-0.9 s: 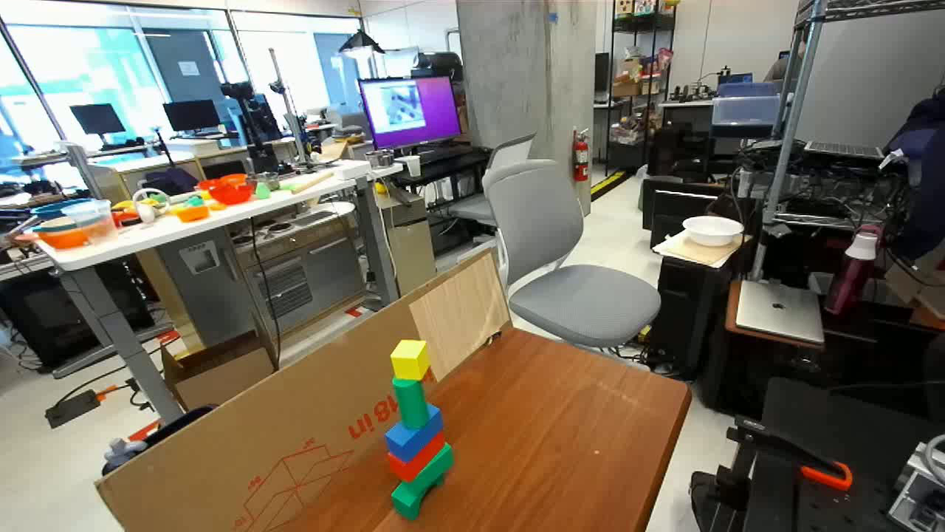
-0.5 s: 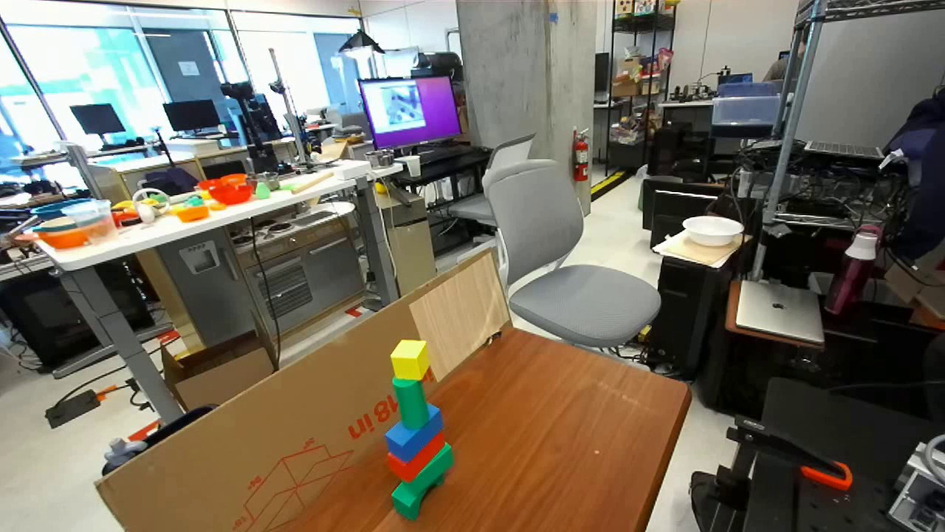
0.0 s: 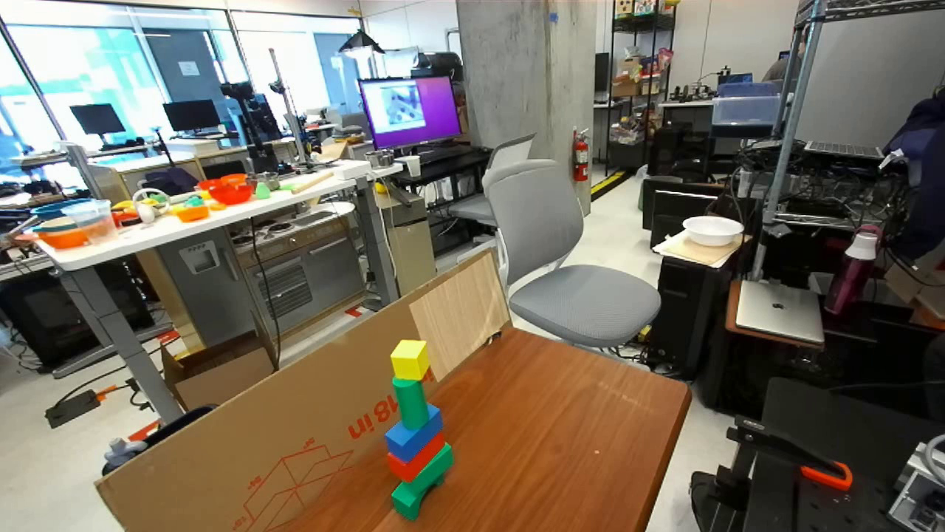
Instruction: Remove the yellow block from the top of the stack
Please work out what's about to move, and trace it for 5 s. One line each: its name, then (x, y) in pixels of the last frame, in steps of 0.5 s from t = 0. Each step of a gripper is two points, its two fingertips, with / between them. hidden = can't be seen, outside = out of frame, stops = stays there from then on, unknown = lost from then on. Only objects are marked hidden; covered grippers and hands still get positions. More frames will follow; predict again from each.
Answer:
gripper: outside (817, 13)/outside (660, 49)/(656, 44) (529, 126)/(493, 138) (460, 175)/(410, 194) (428, 221)/(371, 245) (416, 262)/(360, 290) (418, 294)/(368, 329) (432, 304)/(400, 346) (429, 315)/(406, 362) (429, 335)/(413, 373)

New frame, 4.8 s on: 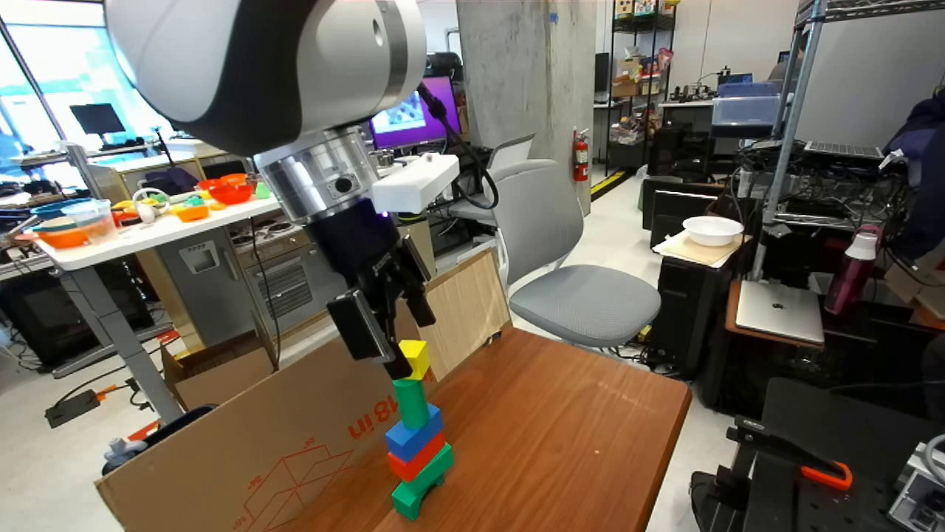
yellow block: (411, 359) (431, 334) (452, 308) (473, 292) (496, 313) (519, 334) (532, 349) (535, 354) stops
gripper: (427, 324)/(405, 372) (430, 345)/(421, 367) (431, 340)/(425, 358) (494, 282)/(488, 294) (541, 307)/(532, 317) (541, 342)/(531, 353) (539, 351)/(529, 361) (547, 357)/(535, 368) (535, 325)/(508, 352) (487, 258)/(455, 284) (468, 238)/(434, 266)

